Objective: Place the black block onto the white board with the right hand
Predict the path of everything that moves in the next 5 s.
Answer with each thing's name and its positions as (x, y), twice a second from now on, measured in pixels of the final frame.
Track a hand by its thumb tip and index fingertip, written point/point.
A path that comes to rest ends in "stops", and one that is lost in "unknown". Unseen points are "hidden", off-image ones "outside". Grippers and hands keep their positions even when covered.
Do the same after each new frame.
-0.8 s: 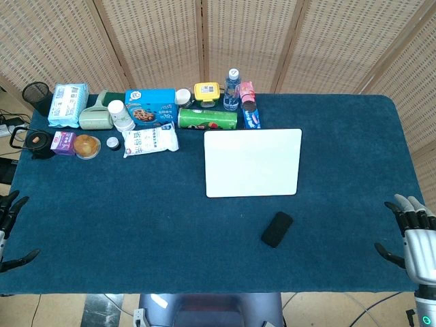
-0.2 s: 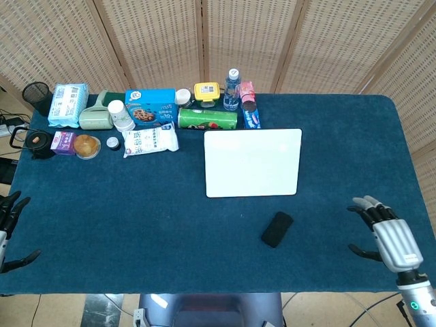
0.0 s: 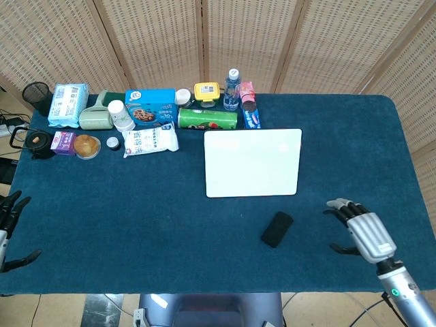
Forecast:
black block: (277, 229) (277, 229) (277, 229) (275, 226) (272, 216) (263, 178) (258, 159) stops
left robot hand: (42, 251)/(31, 198) (38, 249)/(27, 196) (37, 248)/(22, 195) (35, 248)/(21, 194) (34, 247)/(20, 194) (34, 248)/(19, 194) (31, 247)/(16, 193) (33, 247)/(18, 193) (32, 246)/(17, 193) stops
right robot hand: (330, 245)/(323, 212) (294, 248)/(278, 217) (285, 245)/(271, 219) (281, 241)/(268, 216) (275, 230)/(264, 206) (263, 193)/(258, 168) (255, 173)/(250, 147) (252, 173)/(247, 146) (251, 175)/(245, 139) (260, 179)/(256, 137) (313, 193)/(310, 150)

